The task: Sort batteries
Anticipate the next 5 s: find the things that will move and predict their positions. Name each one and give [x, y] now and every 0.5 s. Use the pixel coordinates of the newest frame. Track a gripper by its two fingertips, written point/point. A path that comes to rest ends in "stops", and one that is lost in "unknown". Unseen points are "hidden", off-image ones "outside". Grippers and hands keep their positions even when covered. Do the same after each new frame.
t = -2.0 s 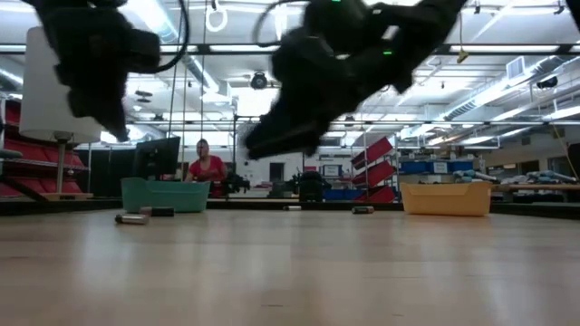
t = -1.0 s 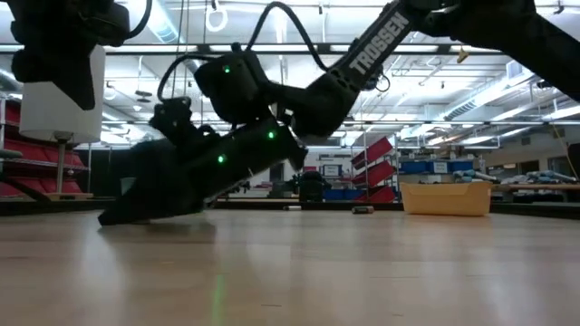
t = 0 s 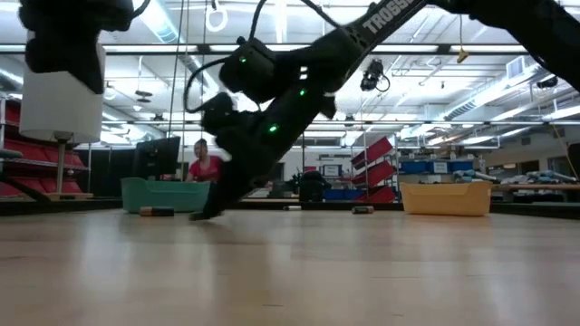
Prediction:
silver and black battery: [200, 216] [307, 178] [422, 173] [430, 172] hidden hidden hidden hidden hidden hidden hidden
robot's left gripper: [103, 92]/[103, 91] [162, 72]/[162, 71] [165, 69]/[165, 69] [167, 68]/[168, 67] [164, 71]/[164, 71] [176, 69]/[177, 69] [233, 51]/[234, 50] [267, 18]/[268, 17] [279, 4]/[280, 2] stops
robot's right gripper: [204, 218]/[205, 218] [308, 181]/[308, 181] [422, 168]/[422, 168] [434, 167]/[435, 166] [423, 161]/[423, 160] [426, 73]/[418, 84] outside outside outside/[539, 173] outside outside

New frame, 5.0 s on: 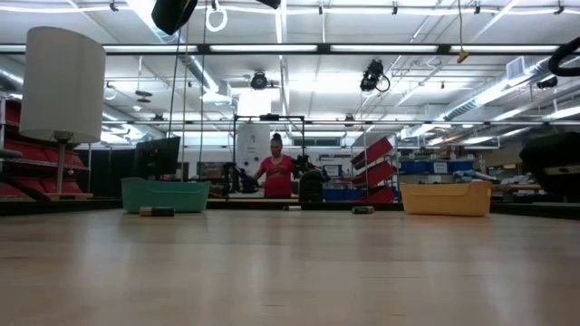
dark battery: hidden hidden hidden hidden hidden hidden hidden hidden hidden [201, 125] [169, 177]
robot's left gripper: [278, 3]/[279, 2] [278, 2]/[279, 1] [271, 16]/[275, 11] [352, 22]/[365, 1] outside outside outside outside [310, 35]/[315, 29] [202, 129]/[207, 129] [169, 178]/[173, 178]
robot's right gripper: outside outside [435, 134]/[428, 137] outside outside outside outside outside outside [368, 5]/[368, 25] [371, 7]/[369, 32]

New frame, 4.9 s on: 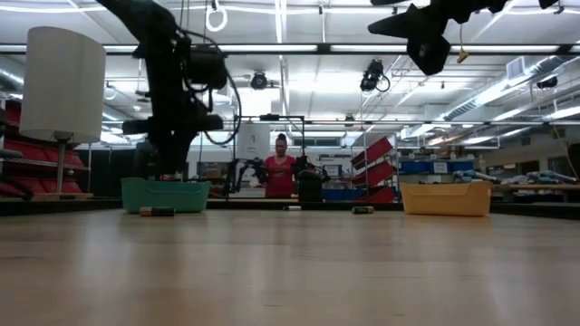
robot's left gripper: [175, 172]/[180, 172] [159, 186]/[171, 187] [205, 159]/[210, 156] [190, 147]/[191, 143] [181, 172]/[183, 169] [171, 183]/[175, 179] [187, 175]/[191, 169] [183, 199]/[186, 197] [198, 182]/[200, 180] [187, 170]/[187, 163] [160, 184]/[165, 184]
robot's right gripper: [372, 3]/[369, 30] [359, 17]/[360, 40] [347, 45]/[351, 62] [347, 48]/[351, 65] [346, 48]/[350, 65] [346, 48]/[350, 66] stops

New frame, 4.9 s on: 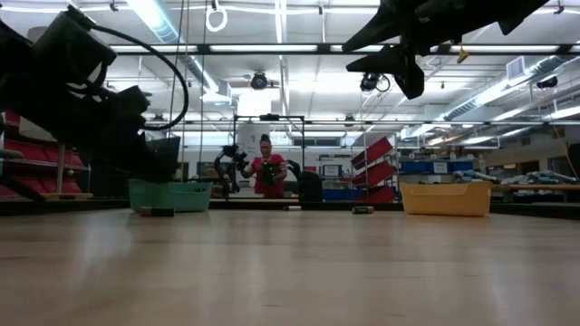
robot's left gripper: [164, 181]/[169, 180] [156, 190]/[161, 190] [162, 207]/[166, 207] [164, 219]/[166, 218] [191, 195]/[193, 193] [194, 152]/[198, 150] [171, 171]/[187, 170] [215, 154]/[229, 148] [243, 146]/[254, 137] [239, 144]/[250, 137] [237, 144]/[248, 137]
robot's right gripper: [343, 50]/[347, 69] [342, 49]/[347, 68] [342, 49]/[347, 68] [343, 48]/[347, 67] [344, 44]/[347, 64] [345, 47]/[348, 67] [341, 37]/[343, 57] [344, 74]/[349, 89] [326, 135]/[331, 144] [298, 165]/[299, 167] [289, 187]/[288, 186]

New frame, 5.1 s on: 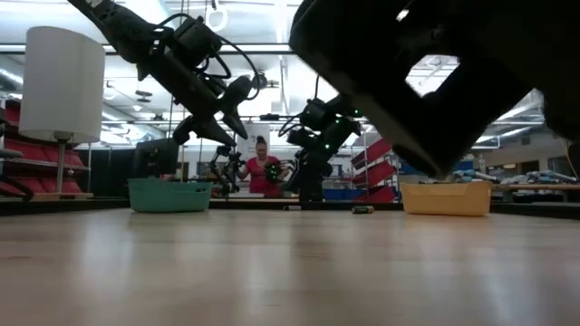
white and black battery: [292, 208] [292, 208] [292, 208] [292, 208] [292, 208] [297, 208] [304, 208] [309, 208] stops
robot's right gripper: [287, 189]/[285, 187] [287, 201]/[288, 199] [297, 205]/[298, 204] [279, 172]/[280, 172] [289, 195]/[288, 196] [290, 194]/[289, 194] [290, 203]/[289, 203] [303, 208]/[303, 209] [299, 184]/[299, 185] [310, 203]/[309, 202] [311, 207]/[310, 205]

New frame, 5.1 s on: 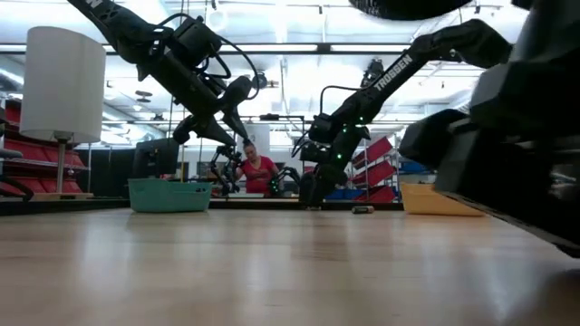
white and black battery: [312, 208] [314, 208] [317, 208] [322, 208] [322, 208] [322, 208] [315, 209] [288, 210] [266, 211] [251, 211] [251, 211]
robot's left gripper: [236, 144]/[248, 137] [239, 142]/[250, 135] [241, 142]/[252, 134] [242, 141]/[253, 133] [245, 138]/[255, 129] [246, 136]/[257, 127] [246, 136]/[257, 127] [245, 145]/[255, 135] [241, 183]/[254, 173] [235, 188]/[246, 183] [238, 177]/[248, 172]
robot's right gripper: [313, 211]/[312, 209] [314, 214]/[312, 213] [317, 217]/[317, 216] [321, 209]/[321, 209] [321, 182]/[321, 182] [319, 209]/[319, 208] [324, 209]/[324, 210] [303, 192]/[303, 193] [301, 144]/[302, 146] [303, 136]/[305, 138] [298, 141]/[299, 145]

